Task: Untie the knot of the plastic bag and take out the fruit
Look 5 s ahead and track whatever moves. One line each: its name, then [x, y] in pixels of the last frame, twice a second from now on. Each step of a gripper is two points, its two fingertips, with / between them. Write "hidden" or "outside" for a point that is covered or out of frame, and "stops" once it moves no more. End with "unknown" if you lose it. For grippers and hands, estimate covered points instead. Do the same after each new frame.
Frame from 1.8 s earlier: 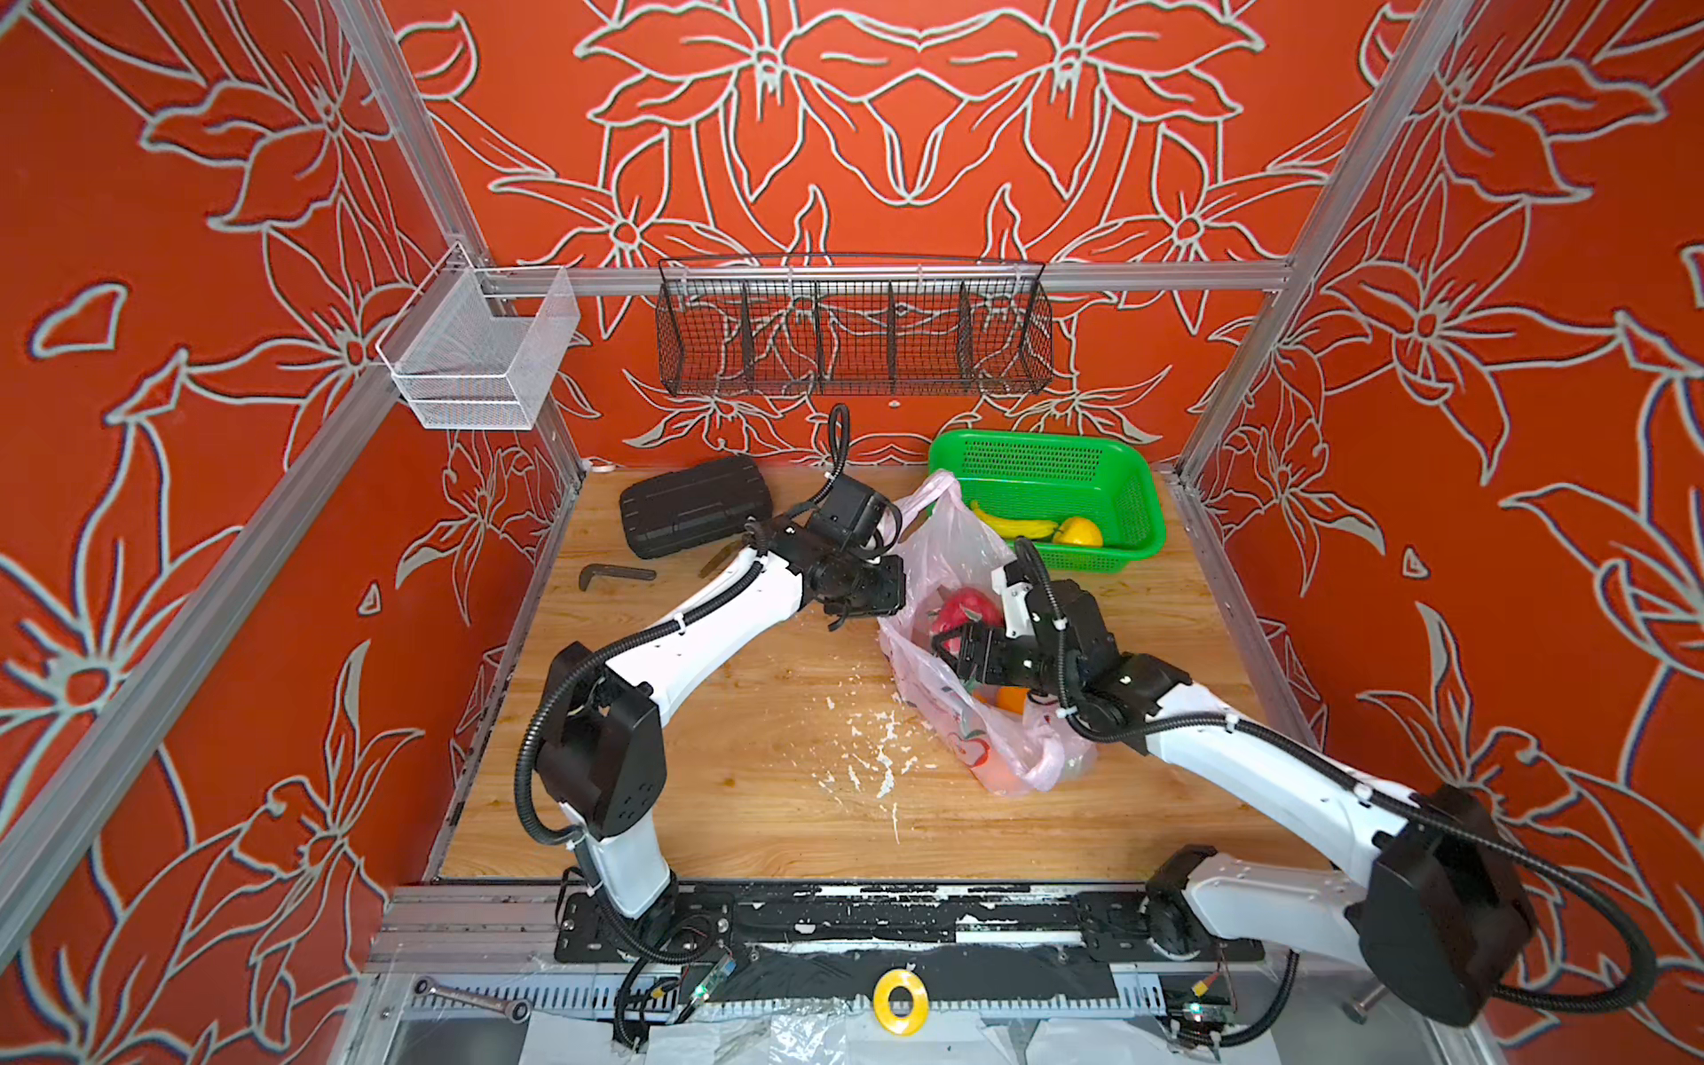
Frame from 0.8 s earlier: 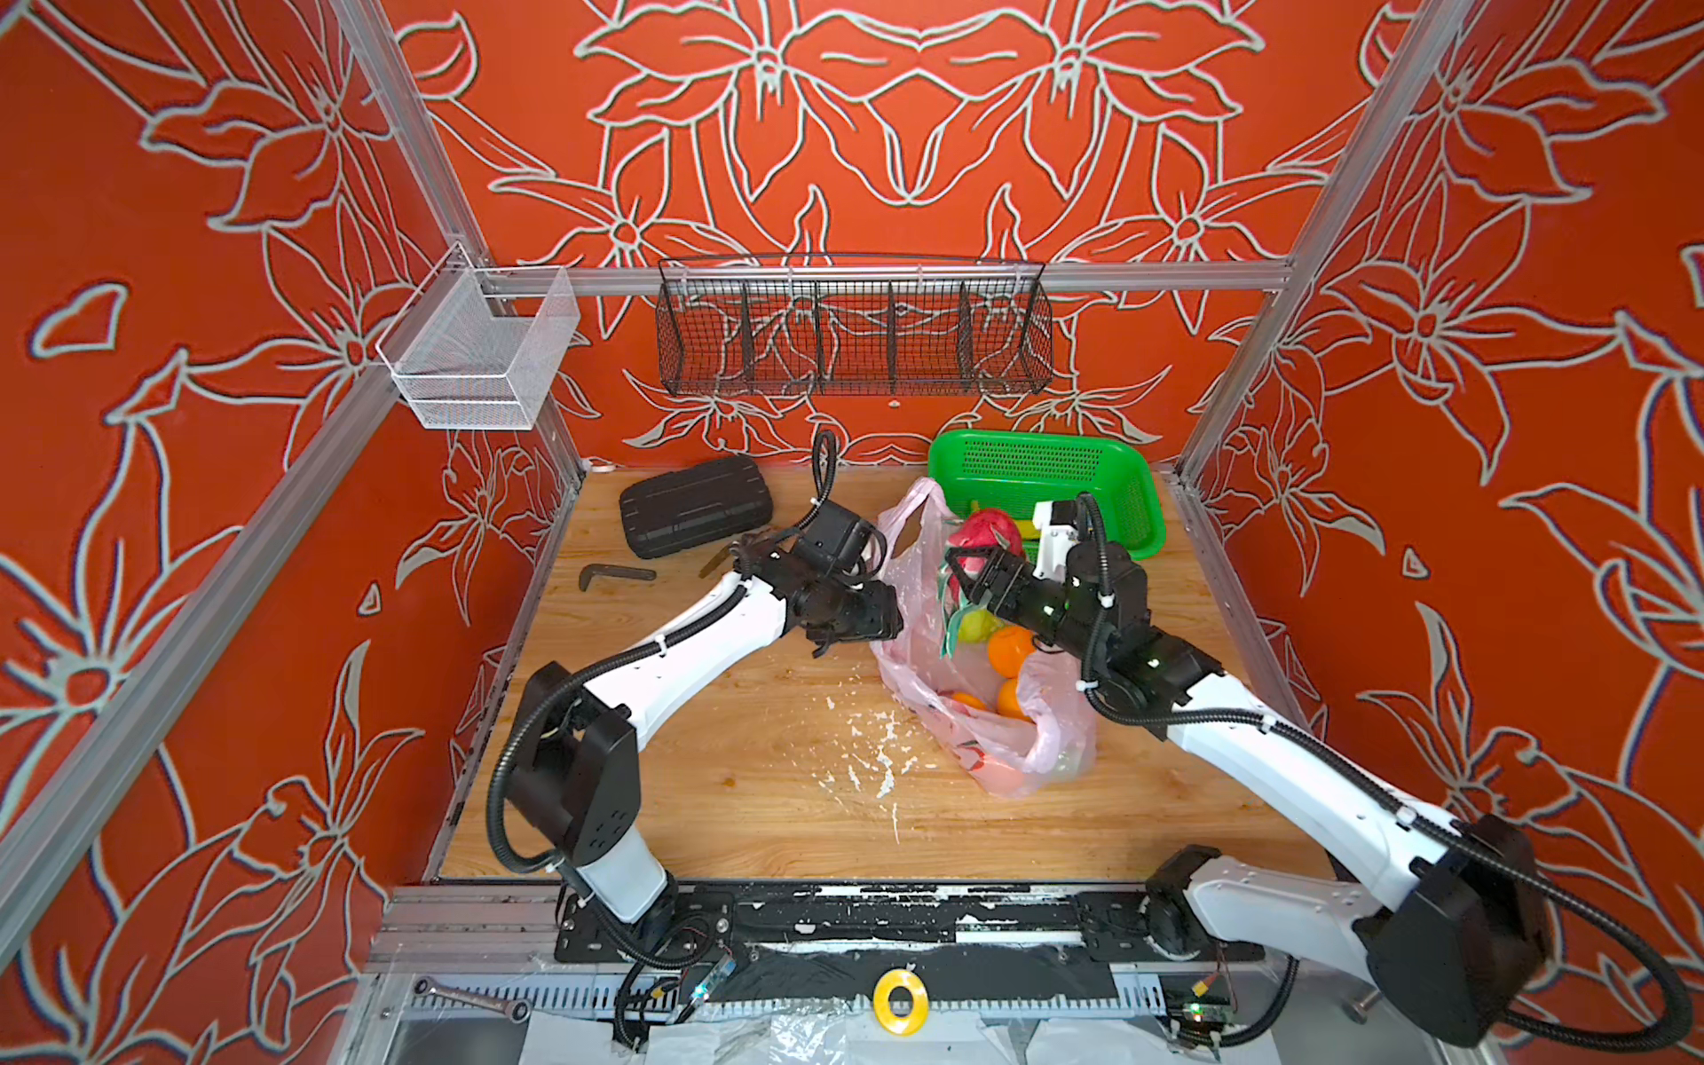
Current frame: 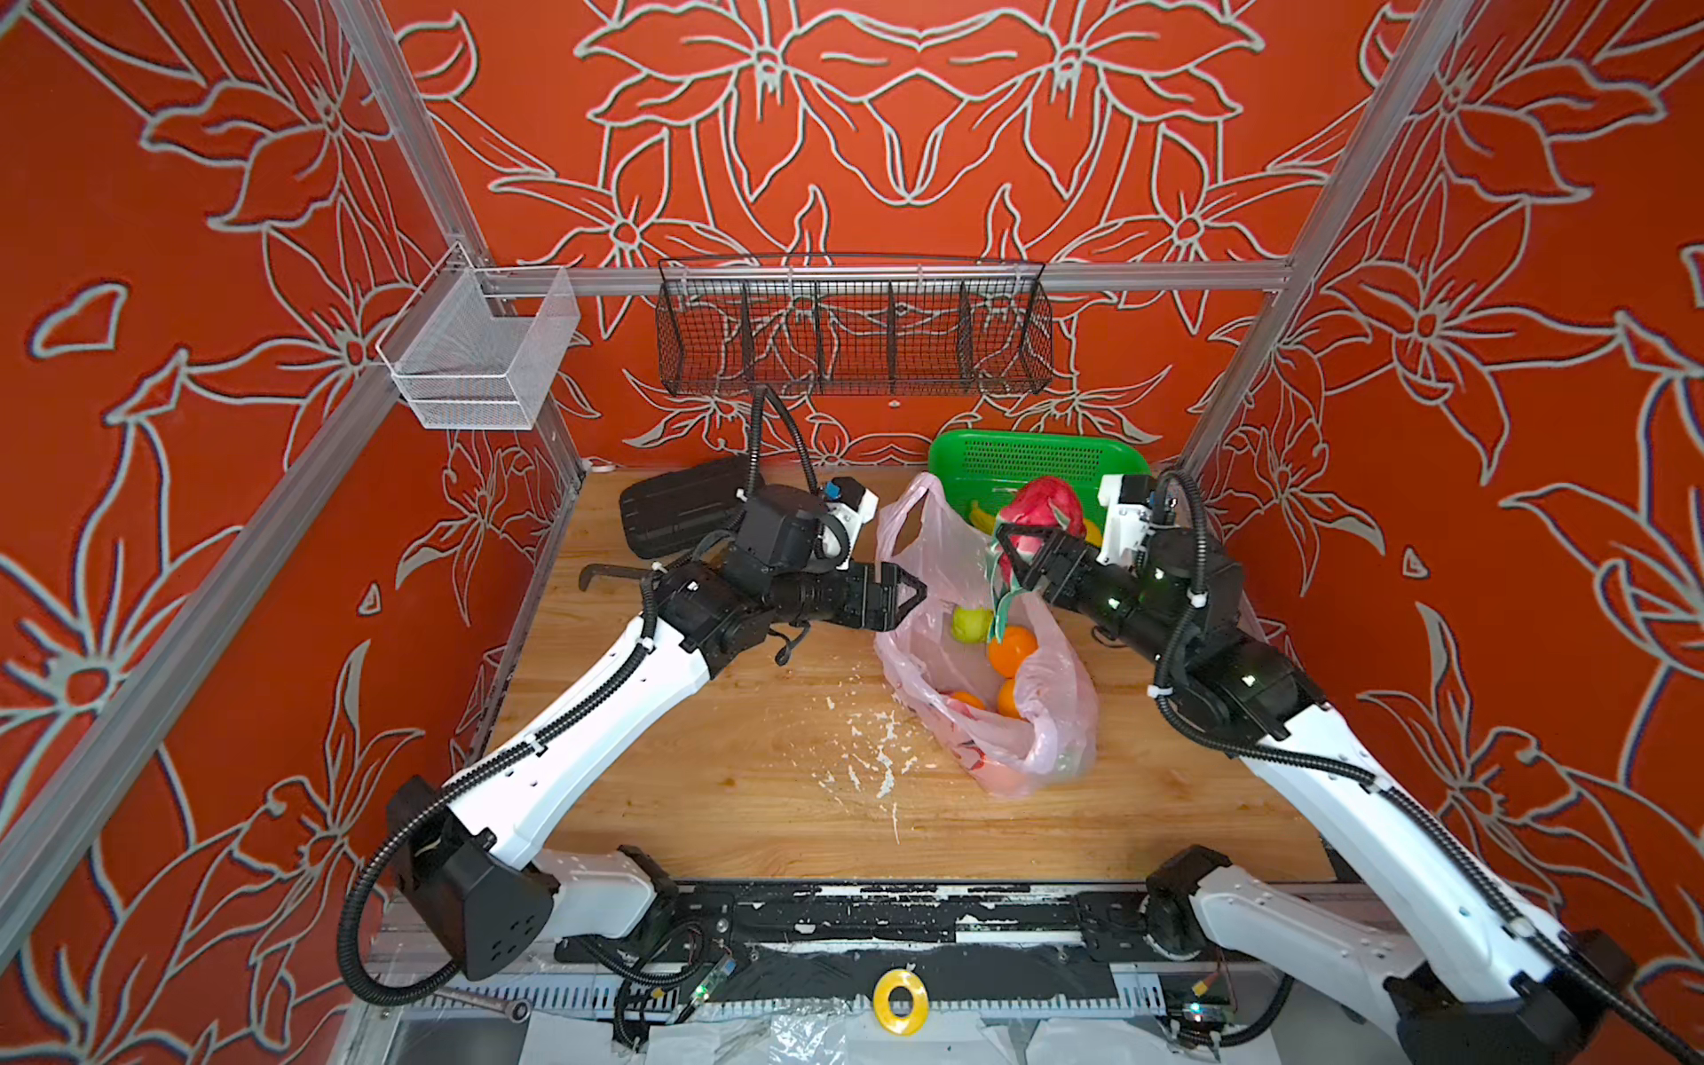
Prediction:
red dragon fruit: [1036, 525] [1062, 501] [1078, 478] [1076, 455] [1074, 475] [1078, 491] [1080, 497] [1083, 499] hidden [1086, 501] [1086, 501]
left gripper: [926, 586]/[924, 596] [957, 604]/[952, 616] [970, 616]/[965, 629] [958, 618]/[953, 631] [953, 614]/[948, 628] [950, 612]/[945, 626] [944, 612]/[939, 626] [919, 608]/[914, 624] [915, 609]/[909, 626] [926, 623]/[921, 639] [932, 668]/[929, 679]
right gripper: [998, 535]/[1033, 525] [1033, 499]/[1065, 483] [1054, 468]/[1083, 449] [1052, 447]/[1081, 426] [1053, 467]/[1081, 446] [1060, 483]/[1088, 461] [1073, 473]/[1102, 449] [1090, 473]/[1117, 455] [1036, 529]/[1063, 515] [948, 610]/[975, 594] [961, 708]/[972, 682]

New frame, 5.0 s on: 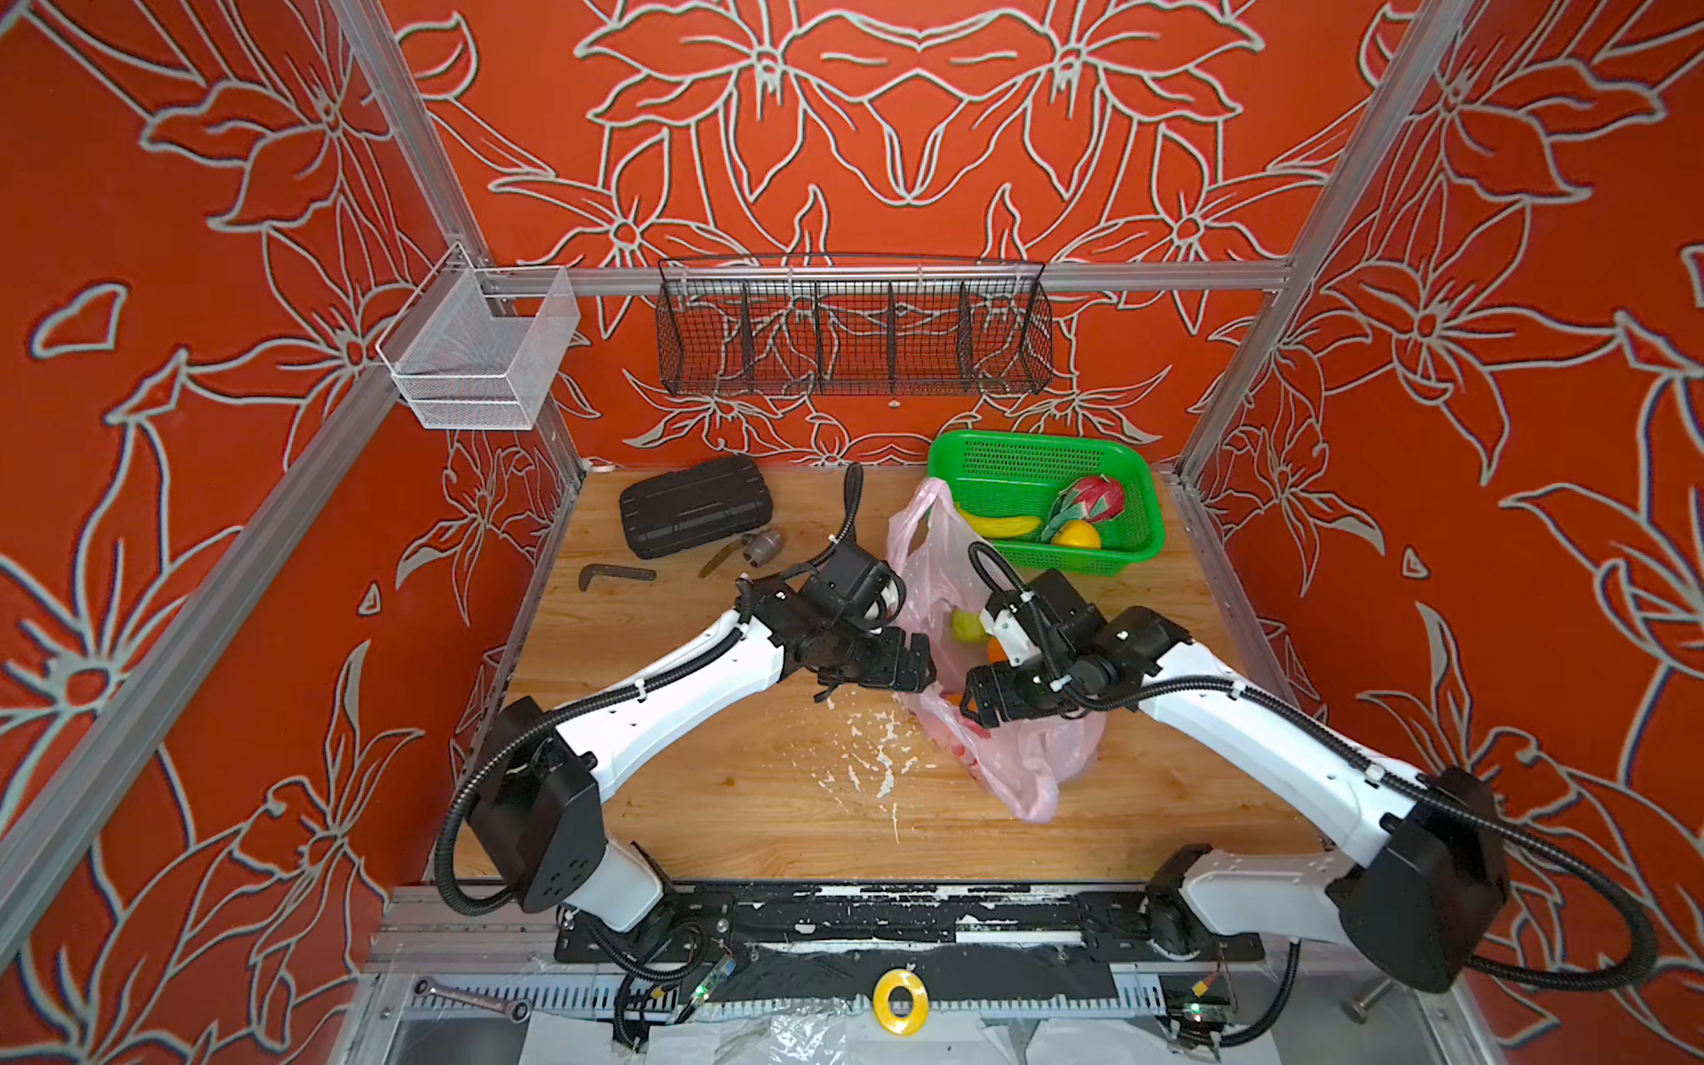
pink plastic bag: [988, 660] [996, 671] stops
orange: [967, 706] [967, 708] [967, 711] [959, 718] hidden hidden [956, 708] [959, 694] [977, 657] [1020, 593] [1045, 523]
left gripper: [932, 668]/[929, 679] [932, 695]/[929, 704] [932, 722]/[929, 730] [909, 747]/[907, 754] [910, 748]/[908, 756] [911, 748]/[908, 756] [911, 748]/[908, 756] [917, 743]/[914, 751] [928, 716]/[923, 727] [940, 666]/[935, 679] [959, 635]/[954, 648]
right gripper: [961, 708]/[972, 682] [963, 694]/[976, 668] [964, 679]/[980, 655] [949, 711]/[960, 680] [938, 721]/[946, 692] [935, 724]/[940, 692] [938, 706]/[949, 677] [945, 683]/[961, 658] [969, 645]/[992, 629] [1019, 578]/[1045, 569] [1044, 510]/[1070, 497]

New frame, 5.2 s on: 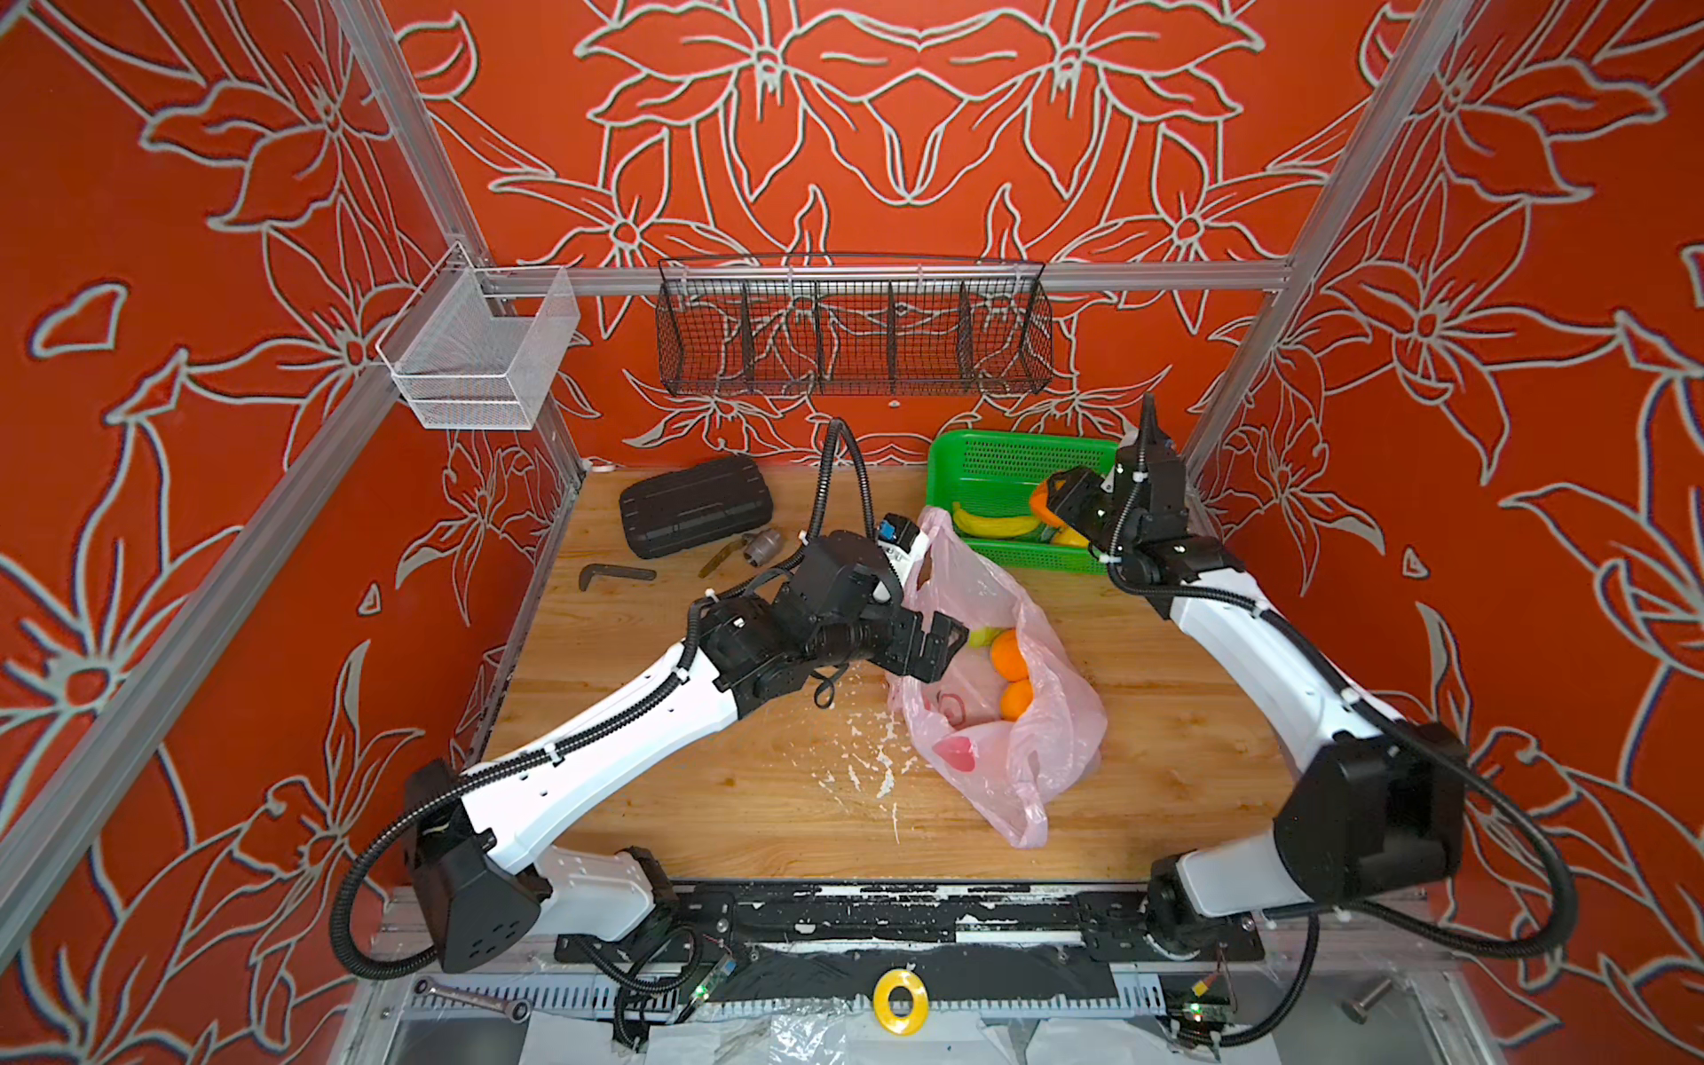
orange: [1049, 501] [1022, 495] [999, 488] [992, 490] [1005, 496] stops
left gripper: [967, 628]/[961, 642] [961, 631]/[956, 644] [952, 630]/[946, 643] [946, 628]/[941, 642] [934, 637]/[929, 651] [920, 641]/[915, 655] [913, 632]/[908, 648] [935, 599]/[929, 614] [950, 584]/[945, 597] [929, 612]/[924, 620] [927, 626]/[922, 634]
right gripper: [1046, 490]/[1073, 474] [1017, 487]/[1041, 466] [995, 478]/[1018, 458] [988, 478]/[1012, 459] [1018, 459]/[1045, 441] [1035, 471]/[1063, 452] [1022, 524]/[1048, 506] [961, 634]/[981, 616] [929, 688]/[942, 662] [949, 711]/[958, 685] [960, 695]/[974, 670]

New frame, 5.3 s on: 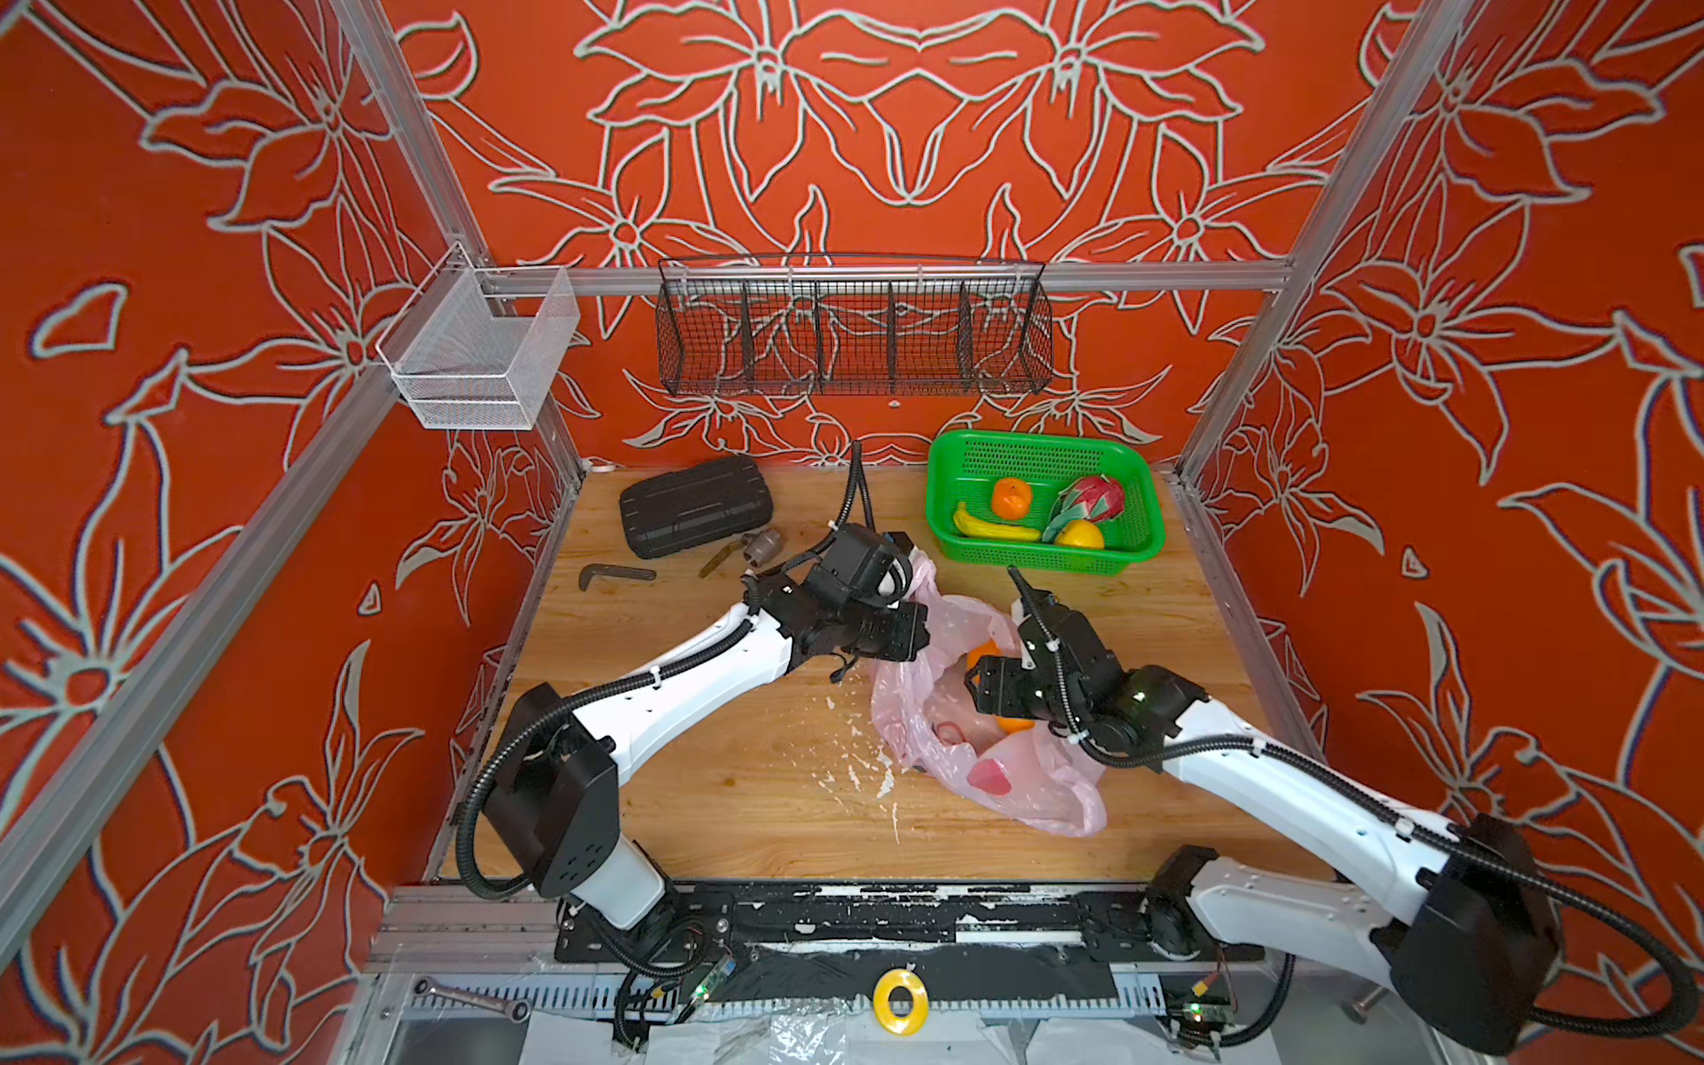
orange: [985, 663] [981, 665] hidden hidden hidden [979, 655] [995, 640] [1018, 602] [1033, 538] [1022, 511] [977, 495]
left gripper: [926, 636]/[921, 644] [922, 634]/[917, 642] [923, 632]/[918, 640] [926, 631]/[921, 639] [925, 631]/[920, 639] [931, 627]/[926, 635] [928, 648]/[922, 656] [921, 676]/[916, 685] [926, 671]/[921, 684] [916, 647]/[913, 660] [919, 636]/[916, 650]
right gripper: [967, 684]/[985, 660] [936, 681]/[957, 658] [947, 684]/[960, 656] [955, 671]/[963, 641] [957, 660]/[970, 636] [958, 655]/[978, 636] [974, 634]/[999, 620] [995, 591]/[1026, 580] [1012, 522]/[1041, 509] [1006, 498]/[1033, 482] [967, 479]/[993, 463]

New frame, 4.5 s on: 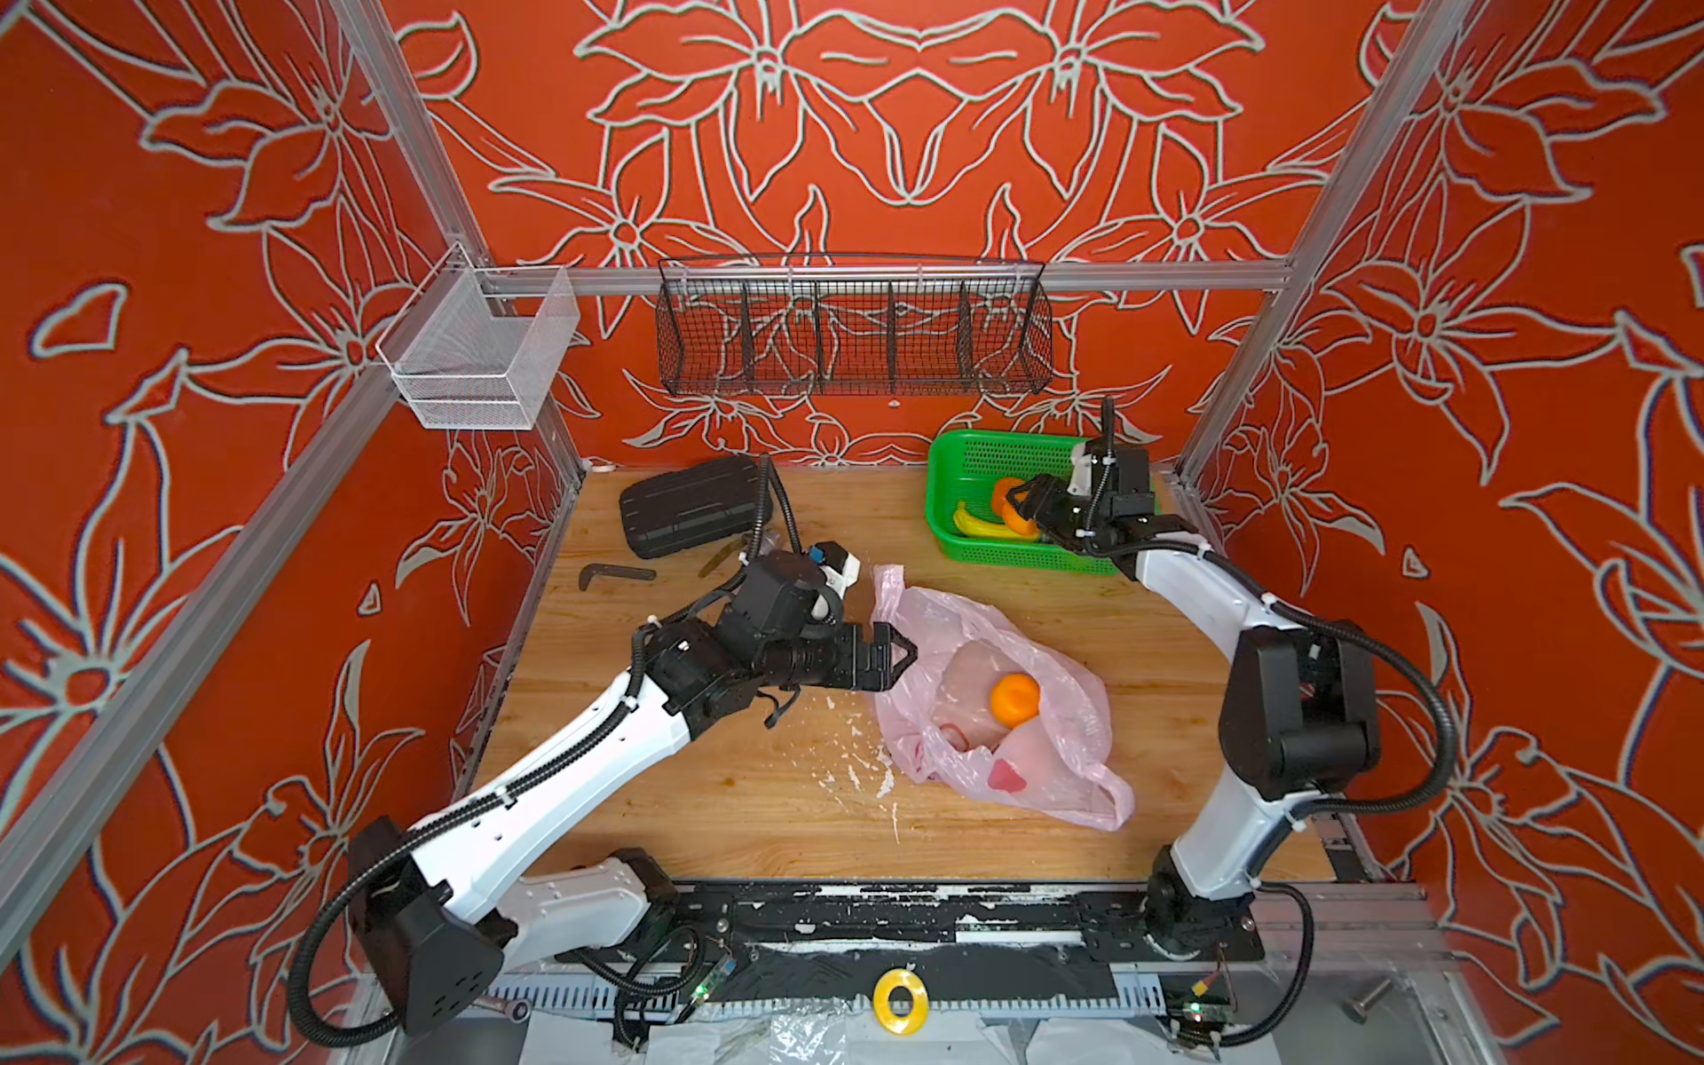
orange: [1022, 511] [977, 495] [965, 487] stops
left gripper: [916, 647]/[913, 660] [919, 636]/[916, 650] [912, 640]/[909, 653] [905, 643]/[903, 656] [901, 644]/[898, 658] [900, 656]/[897, 669] [904, 680]/[899, 693] [899, 710]/[894, 721] [883, 739]/[878, 750] stops
right gripper: [1006, 498]/[1033, 482] [967, 479]/[993, 463] [958, 471]/[983, 455] [953, 470]/[978, 451] [974, 458]/[1002, 438] [1004, 479]/[1031, 462] [986, 589]/[1010, 574] [951, 712]/[964, 687] [937, 755]/[945, 727] [951, 732]/[954, 702] [962, 714]/[962, 682]

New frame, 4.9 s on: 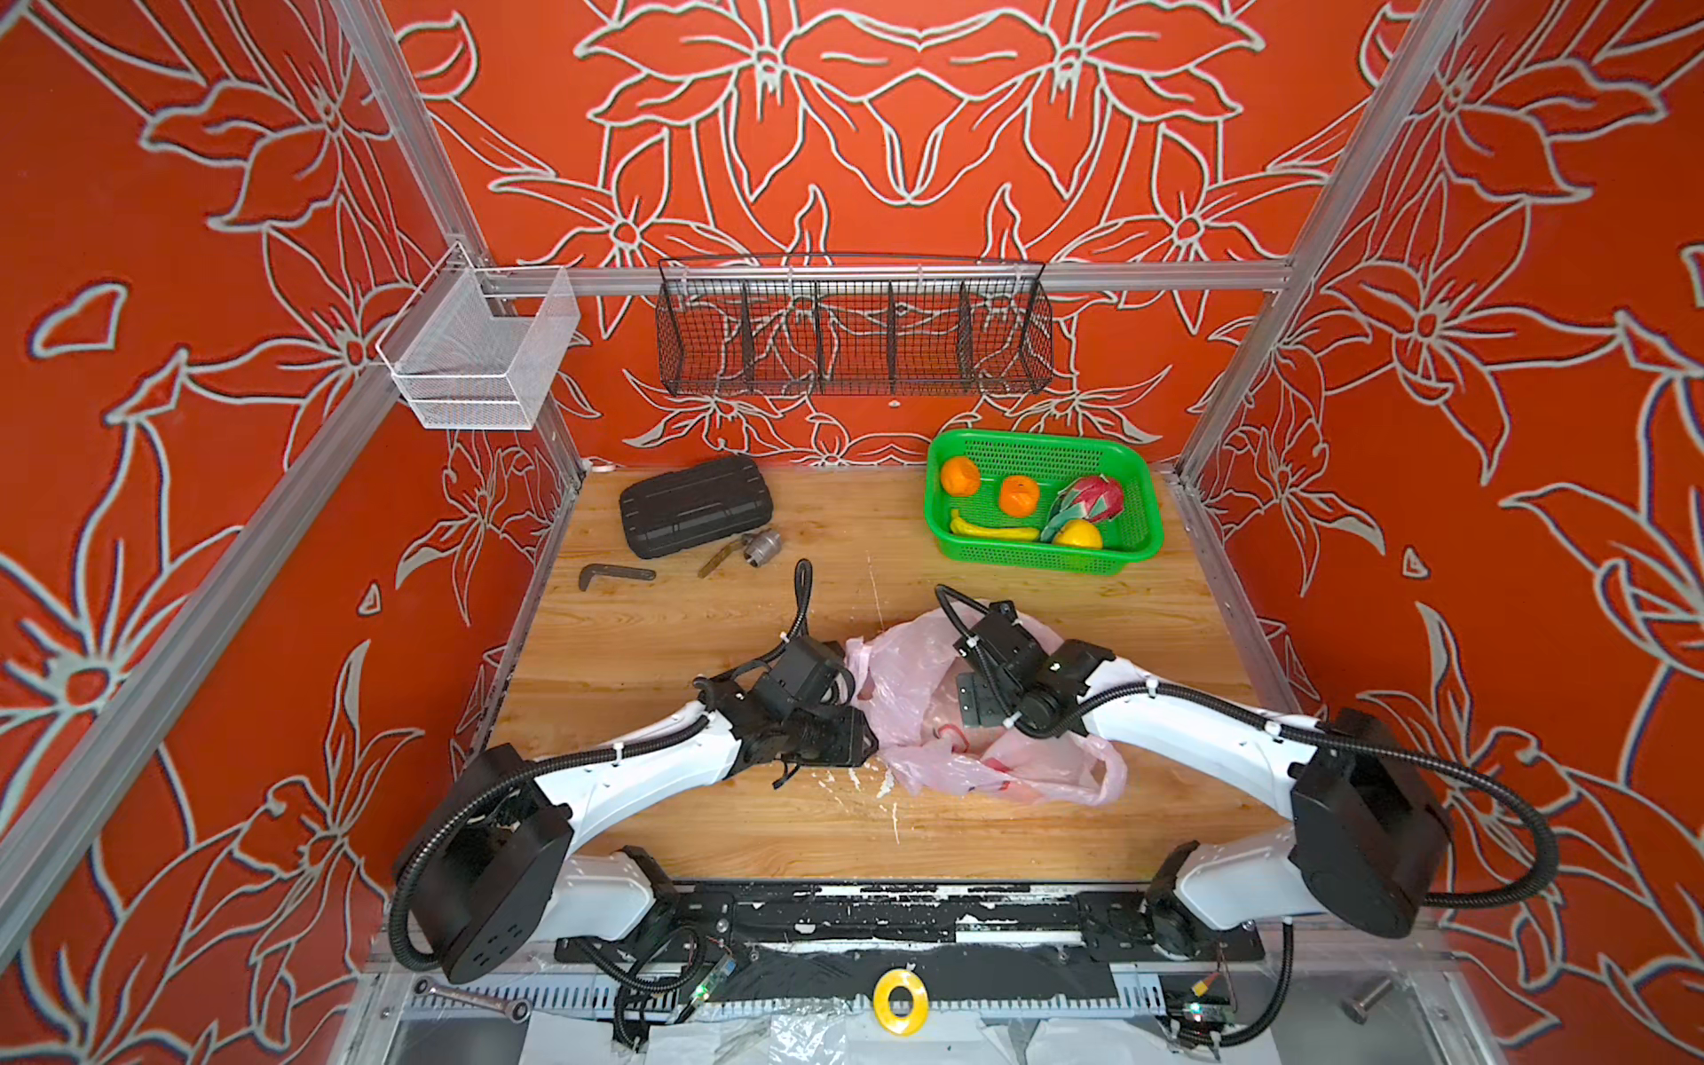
orange: hidden hidden hidden hidden hidden [1012, 599] [1014, 556] [1010, 496] [978, 488] [964, 502] [965, 511]
left gripper: [876, 743]/[871, 753] [883, 731]/[877, 743] [891, 706]/[885, 719] [897, 687]/[892, 700] [904, 685]/[899, 698] [911, 677]/[905, 690] [926, 646]/[920, 660] [941, 611]/[936, 624] [931, 617]/[926, 630] stops
right gripper: [961, 714]/[961, 682] [963, 715]/[963, 683] [966, 714]/[966, 682] [969, 700]/[973, 670] [972, 671]/[983, 647] [981, 612]/[1005, 598] [991, 544]/[1020, 531] [993, 483]/[1021, 466] [963, 475]/[989, 458] [950, 489]/[974, 473] [953, 514]/[965, 485]

